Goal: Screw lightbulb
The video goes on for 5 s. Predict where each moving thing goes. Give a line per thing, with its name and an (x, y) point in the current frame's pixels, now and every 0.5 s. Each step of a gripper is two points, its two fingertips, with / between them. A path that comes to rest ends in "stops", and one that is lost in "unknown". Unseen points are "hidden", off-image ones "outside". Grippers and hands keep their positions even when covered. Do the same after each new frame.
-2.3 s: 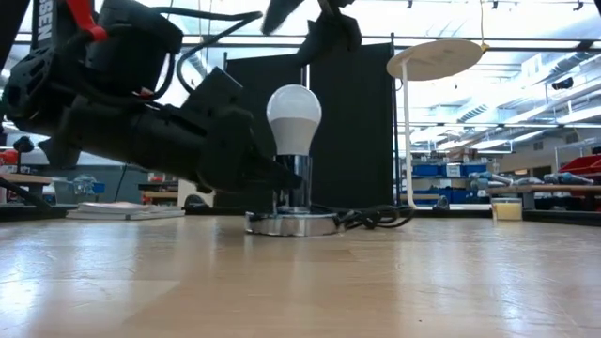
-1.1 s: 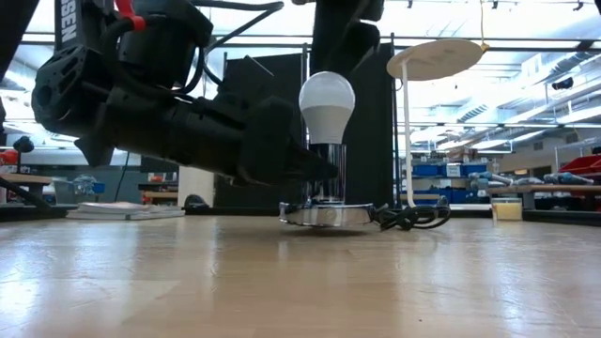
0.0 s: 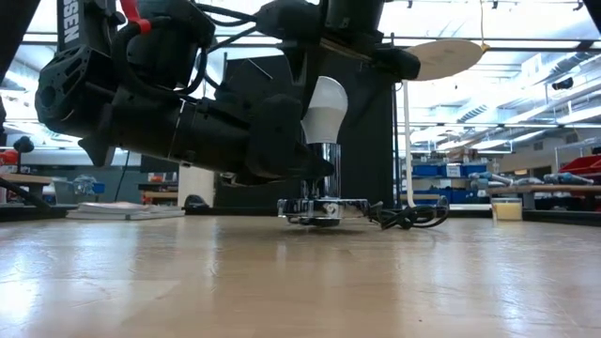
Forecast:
chrome lamp base with black cord: (323, 191) (322, 191) (323, 194) (329, 199) (332, 200) (330, 200) (325, 200) (321, 198) (322, 199) (322, 200) (326, 201)
robot's left gripper: (317, 177)/(333, 174) (317, 177)/(333, 174) (319, 180)/(334, 179) (328, 184)/(338, 185) (330, 184)/(339, 186) (330, 185)/(339, 186) (322, 185)/(334, 186) (315, 184)/(330, 182) (315, 184)/(330, 182) (315, 185)/(329, 184) (320, 192)/(332, 192)
robot's right gripper: (302, 118)/(350, 129) (304, 120)/(346, 129) (311, 120)/(345, 129) (340, 119)/(325, 127) (359, 125)/(310, 121) (357, 116)/(317, 126) (315, 111)/(346, 130) (292, 115)/(339, 124) (282, 137)/(329, 141) (295, 139)/(325, 142) (320, 143)/(328, 145)

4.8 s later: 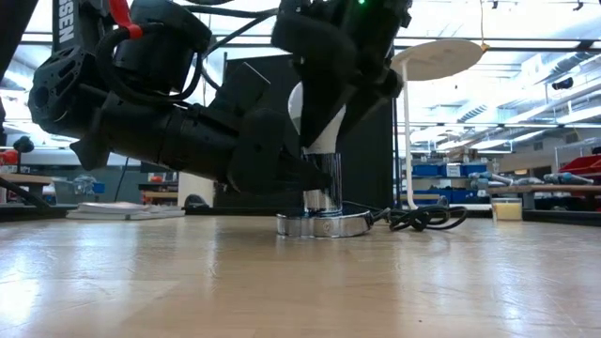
robot's right gripper: (307, 143)/(331, 144) (344, 148)/(329, 154) (384, 155)/(367, 159) (396, 74)/(384, 89) (368, 90)/(374, 107) (348, 135)/(359, 148) (332, 119)/(350, 137) (299, 118)/(328, 133) (302, 123)/(335, 140) (299, 148)/(329, 157) (297, 144)/(325, 154)

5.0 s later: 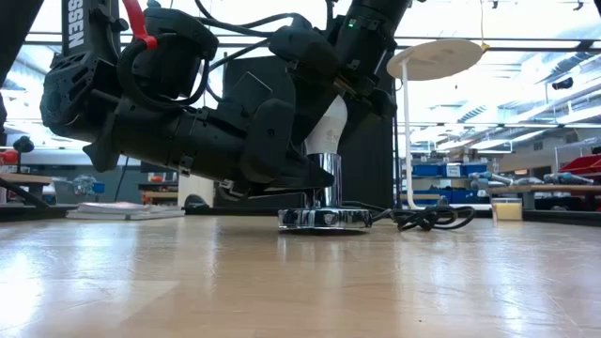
white light bulb: (321, 118) (321, 118) (326, 116) (329, 115) (329, 116) (328, 116) (328, 116) (328, 116) (328, 116) (326, 115) (328, 108)
robot's right gripper: (297, 144)/(325, 154) (302, 142)/(320, 150) (324, 148)/(297, 142) (339, 157)/(298, 141) (335, 138)/(304, 133) (320, 139)/(330, 151) (302, 137)/(324, 140) (305, 135)/(337, 144) (308, 132)/(334, 143) (313, 133)/(331, 141) (329, 129)/(319, 131)

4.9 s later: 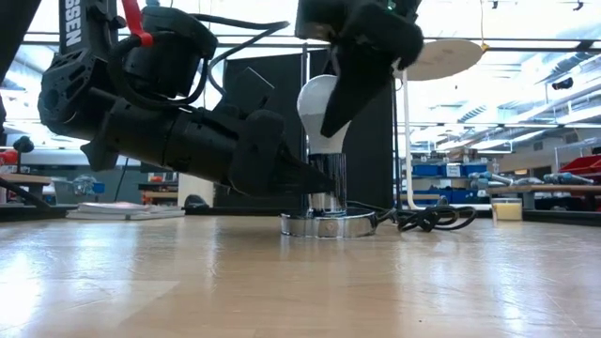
white light bulb: (325, 113) (333, 105) (334, 106) (331, 100) (333, 91) (346, 93) (361, 93) (360, 85) (360, 84) (356, 87) (345, 92)
chrome lamp base with black cord: (328, 201) (327, 192) (325, 191) (326, 187) (333, 182) (342, 186) (351, 189) (355, 187) (354, 186) (350, 185) (340, 183)
robot's left gripper: (320, 198)/(332, 198) (319, 203)/(330, 206) (319, 196)/(330, 200) (301, 169)/(317, 172) (335, 167)/(357, 166) (352, 180)/(371, 186) (365, 184)/(379, 189) (370, 183)/(383, 186) (368, 183)/(383, 186) (369, 181)/(383, 184) (348, 183)/(366, 183)
robot's right gripper: (325, 133)/(320, 136) (350, 132)/(318, 124) (347, 131)/(315, 123) (340, 120)/(316, 120) (340, 110)/(321, 118) (351, 115)/(337, 126) (377, 128)/(332, 120) (375, 125)/(324, 110) (420, 129)/(367, 124) (460, 127)/(432, 138) (380, 118)/(376, 136)

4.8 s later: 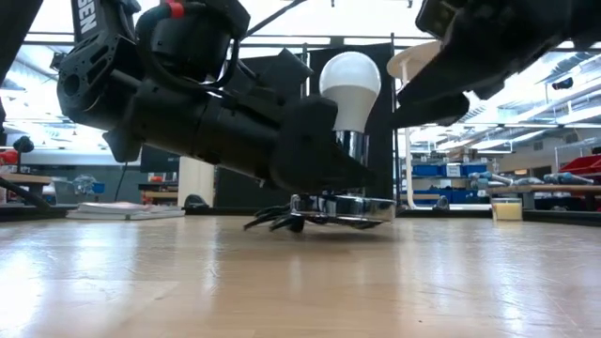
white light bulb: (349, 90) (337, 95) stops
chrome lamp base with black cord: (344, 184) (334, 180) (331, 179) (330, 178) stops
robot's left gripper: (358, 183)/(375, 183) (344, 182)/(363, 181) (340, 180)/(360, 179) stops
robot's right gripper: (397, 102)/(386, 124) (342, 117)/(347, 134) (343, 132)/(352, 141) (363, 120)/(365, 136) (333, 115)/(342, 129) (361, 157)/(369, 164) (339, 120)/(347, 131) (365, 156)/(374, 160) (337, 110)/(343, 117) (363, 148)/(369, 152) (336, 102)/(339, 112)

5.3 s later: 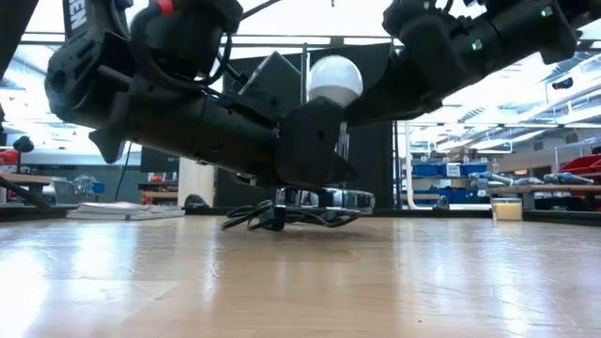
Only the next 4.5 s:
white light bulb: (334, 92) (335, 91) (335, 90) (334, 92) (335, 109) (347, 157) (351, 197) (348, 204) stops
chrome lamp base with black cord: (326, 177) (326, 177) (328, 177) (327, 177) (326, 177) (325, 181) (314, 196) (308, 202) stops
robot's left gripper: (337, 177)/(357, 176) (337, 179)/(357, 178) (337, 179)/(357, 178) (337, 176)/(357, 175) (335, 179)/(355, 179) (337, 180)/(357, 179) (319, 200)/(340, 204) (313, 199)/(342, 207) (310, 191)/(339, 199) (303, 171)/(328, 177)
robot's right gripper: (339, 118)/(343, 122) (360, 152)/(367, 153) (341, 120)/(345, 131) (330, 116)/(335, 130) (335, 137)/(342, 143) (366, 179)/(378, 178) (388, 193)/(398, 190) (350, 160)/(364, 159) (335, 159)/(344, 160) (331, 147)/(337, 149)

